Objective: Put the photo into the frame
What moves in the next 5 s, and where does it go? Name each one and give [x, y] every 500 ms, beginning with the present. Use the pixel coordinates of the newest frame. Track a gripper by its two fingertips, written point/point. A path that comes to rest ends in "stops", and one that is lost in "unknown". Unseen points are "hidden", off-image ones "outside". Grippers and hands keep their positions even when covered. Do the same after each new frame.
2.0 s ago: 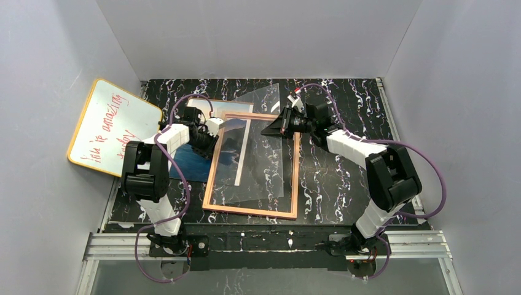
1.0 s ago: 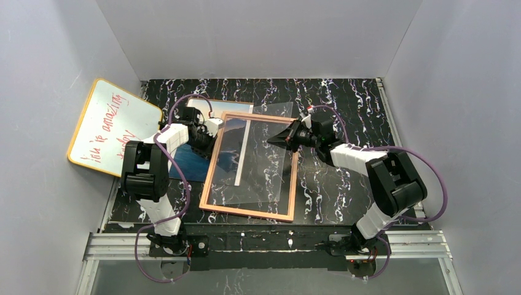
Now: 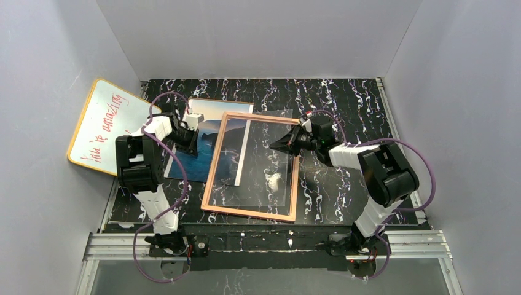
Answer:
robot's left gripper: [197, 156]/[197, 156] [206, 158]/[206, 158] [209, 158]/[209, 158] stops
robot's right gripper: [271, 145]/[271, 145] [275, 146]/[275, 146] [276, 150]/[276, 150] [276, 150]/[276, 150] [276, 151]/[276, 151] [276, 154]/[276, 154] [275, 150]/[275, 150] [275, 150]/[275, 150] [275, 145]/[275, 145] stops

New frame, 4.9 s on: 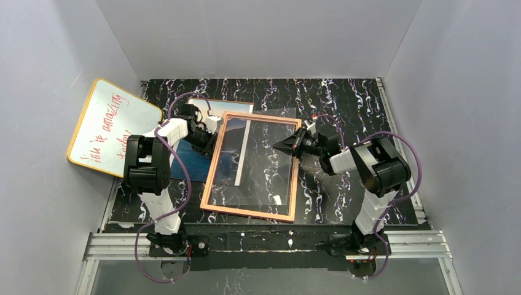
clear plastic sheet: [253, 160] [252, 158] [250, 152] [245, 147] [242, 146] [242, 149] [247, 155] [250, 160] [251, 167] stops
robot's right gripper: [274, 145]/[274, 145] [274, 143]/[274, 143] [263, 138]/[263, 138] [257, 134]/[257, 134] [245, 130]/[245, 130] [248, 132]/[248, 132] [260, 140]/[260, 140] [265, 145]/[265, 145] [270, 152]/[270, 152] [271, 154]/[271, 154] [272, 158]/[273, 158]

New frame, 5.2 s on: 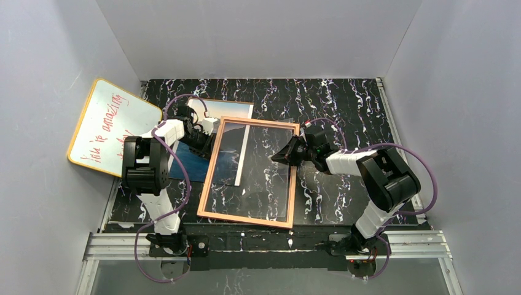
wooden picture frame: [252, 171] [252, 171] [252, 170] [252, 170] [254, 170] [255, 170] [266, 171] [281, 171] [293, 172] [296, 170] [298, 168]
clear plastic sheet: [251, 170] [252, 170] [252, 170] [252, 170] [254, 170] [255, 170] [266, 171] [281, 171] [293, 172] [296, 170] [298, 168]
robot's left gripper: [211, 159]/[211, 159] [211, 159]/[211, 159] [211, 159]/[211, 159] [212, 159]/[212, 159] [212, 160]/[212, 160] [212, 160]/[212, 160] [223, 161]/[223, 161] [243, 156]/[243, 156] [251, 151]/[251, 151] [256, 149]/[256, 149] [244, 147]/[244, 147]
robot's right gripper: [272, 157]/[273, 158] [270, 153]/[278, 159] [276, 156]/[287, 161] [278, 155]/[293, 160] [282, 153]/[298, 158] [286, 151]/[301, 157] [303, 153]/[316, 162] [325, 141]/[335, 154] [332, 140]/[339, 154] [335, 135]/[342, 148] [344, 118]/[353, 132]

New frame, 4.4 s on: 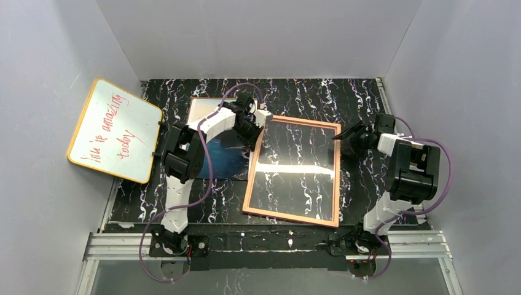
robot's left gripper: [254, 150]/[254, 150] [252, 148]/[252, 148] [229, 147]/[229, 147] [196, 148]/[196, 148] [196, 151]/[196, 151] [195, 151]/[195, 151] [195, 151]/[195, 151] [194, 151]/[194, 151] [192, 148]/[192, 148] [186, 150]/[186, 150] [185, 150]/[185, 150]
robot's right gripper: [333, 137]/[340, 151] [343, 125]/[351, 139] [275, 105]/[288, 112] [239, 127]/[254, 130] [244, 133]/[260, 136] [244, 135]/[259, 137] [244, 136]/[258, 139] [241, 139]/[254, 142] [242, 149]/[256, 152] [240, 162]/[254, 164] [239, 172]/[254, 174]

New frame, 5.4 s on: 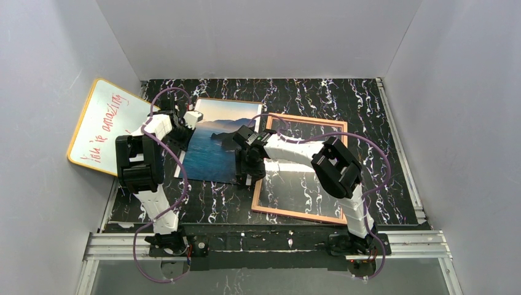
robot's right gripper: [237, 180]/[253, 182] [235, 182]/[250, 185] [233, 186]/[251, 190] [233, 187]/[251, 191] [232, 185]/[247, 190] [231, 181]/[245, 188] [232, 171]/[247, 177] [239, 163]/[256, 166] [244, 150]/[259, 155] [253, 149]/[256, 150] [254, 149]/[254, 149]

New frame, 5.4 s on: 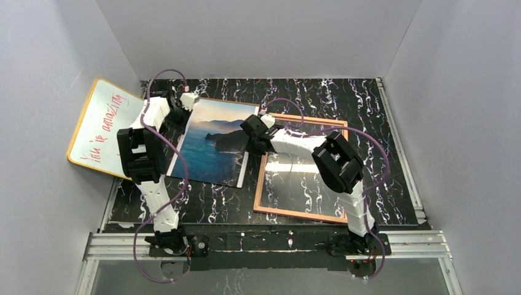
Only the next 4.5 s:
robot's left gripper: [184, 133]/[184, 133] [182, 133]/[182, 133] [185, 135]/[185, 135] [185, 135]/[185, 135] [187, 135]/[187, 135] [187, 135]/[187, 135] [182, 116]/[187, 118] [182, 124]/[186, 125] [184, 125]/[187, 126] [186, 127]/[187, 128]
robot's right gripper: [251, 150]/[251, 150] [248, 133]/[255, 136] [242, 116]/[260, 124] [249, 112]/[260, 117] [255, 113]/[259, 115] [259, 115]/[259, 115] [253, 116]/[264, 120] [250, 116]/[263, 122] [247, 119]/[258, 125] [245, 125]/[257, 126]

